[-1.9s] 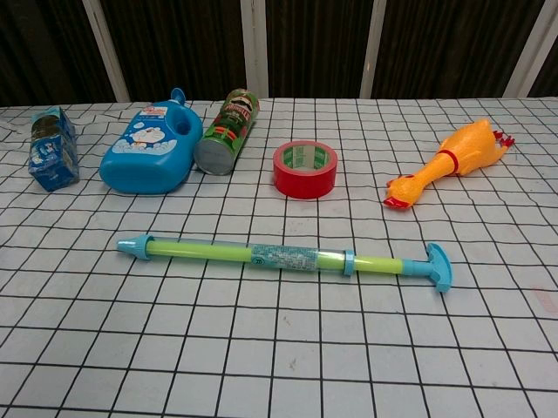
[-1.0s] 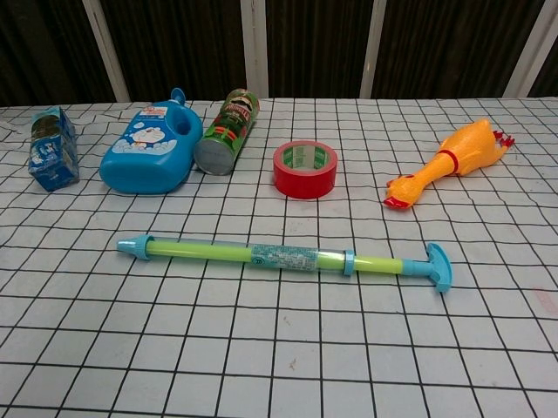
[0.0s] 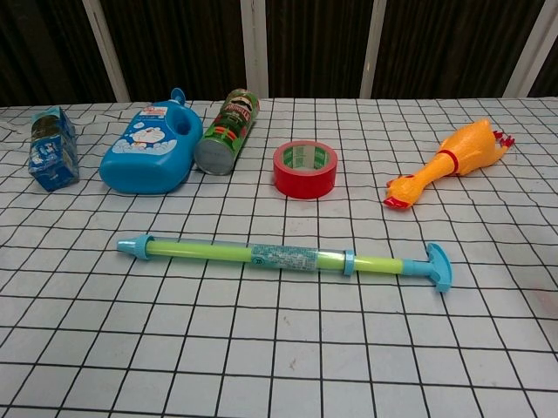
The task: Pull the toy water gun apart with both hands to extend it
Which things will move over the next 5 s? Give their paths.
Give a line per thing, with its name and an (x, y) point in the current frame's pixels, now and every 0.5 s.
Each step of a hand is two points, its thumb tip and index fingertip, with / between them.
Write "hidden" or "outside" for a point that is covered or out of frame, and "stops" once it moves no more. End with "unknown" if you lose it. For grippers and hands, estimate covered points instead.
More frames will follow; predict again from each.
right hand: outside (478, 262)/(442, 201) (444, 270)/(435, 234) (421, 277)/(424, 253) (405, 280)/(409, 257) (402, 282)/(408, 259) (406, 279)/(415, 260) (408, 282)/(418, 260) (407, 276)/(424, 258) (414, 281)/(429, 263) (411, 279)/(426, 261)

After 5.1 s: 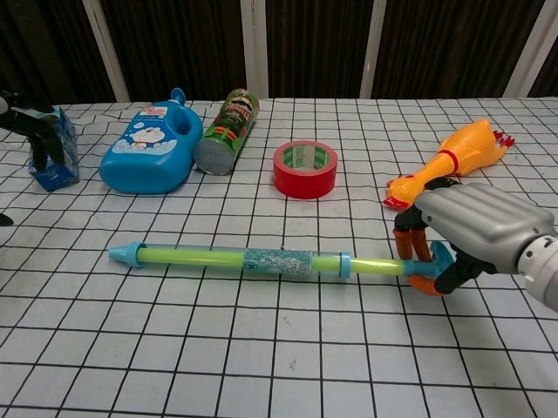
green and blue toy water gun: (282, 262) (283, 263) (282, 266) (282, 266) (283, 265) (281, 262) (271, 254) (263, 250) (257, 247) (252, 240) (250, 236)
left hand: (10, 222)/(40, 169) (88, 259)/(106, 212) (128, 266)/(141, 226) (145, 273)/(152, 239) (159, 274)/(160, 244) (163, 268)/(154, 242) (144, 263)/(134, 239) (115, 260)/(103, 240) (90, 258)/(78, 238) (61, 251)/(50, 231) (43, 246)/(31, 227)
right hand: (411, 279)/(425, 260) (412, 280)/(427, 261) (410, 284)/(425, 266) (410, 284)/(425, 266) (411, 283)/(427, 266) (413, 283)/(429, 265) (416, 273)/(431, 253) (429, 268)/(445, 248) (444, 262)/(459, 243) (463, 258)/(478, 239) (477, 253)/(492, 235)

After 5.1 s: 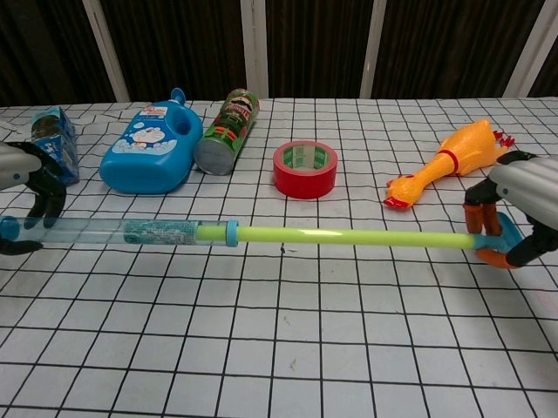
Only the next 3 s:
green and blue toy water gun: (249, 235) (250, 233) (250, 233) (269, 259) stops
left hand: (40, 246)/(28, 226) (34, 246)/(23, 226) (31, 244)/(18, 225) (14, 266)/(58, 203) (9, 253)/(61, 175) outside outside
right hand: (479, 253)/(494, 234) (487, 250)/(502, 232) (490, 252)/(506, 233) (500, 242)/(473, 189) (521, 247)/(478, 165) outside outside

